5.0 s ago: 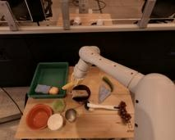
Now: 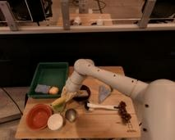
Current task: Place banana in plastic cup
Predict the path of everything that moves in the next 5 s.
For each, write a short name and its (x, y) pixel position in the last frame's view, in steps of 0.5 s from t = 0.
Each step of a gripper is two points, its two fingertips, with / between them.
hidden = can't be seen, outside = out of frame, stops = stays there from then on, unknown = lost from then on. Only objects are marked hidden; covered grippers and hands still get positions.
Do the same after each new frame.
yellow banana: (60, 101) (59, 102) (58, 102) (57, 102) (57, 102) (52, 102) (50, 104) (49, 105) (48, 105) (50, 104) (51, 103)
robot's right gripper: (65, 102)/(60, 97) (65, 103)/(60, 97) (62, 102)/(60, 99) (63, 104)/(58, 98) (62, 103)/(59, 99) (54, 101)/(53, 100) (48, 102)/(47, 101) (50, 105)/(49, 104) (50, 105)/(49, 104) (51, 104)/(51, 103) (53, 106)/(51, 101)

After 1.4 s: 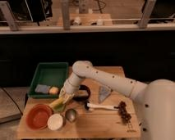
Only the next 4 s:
yellow banana: (57, 102) (58, 102) (52, 102) (50, 103) (49, 105) (48, 105) (49, 104) (51, 103) (52, 102)
robot's right gripper: (63, 104)/(58, 98) (63, 104)/(59, 99) (55, 101)/(54, 100) (49, 102)/(48, 101) (49, 104)/(49, 103) (50, 105)/(49, 104) (51, 104)/(50, 103) (52, 104)/(51, 102) (57, 109)/(50, 96)

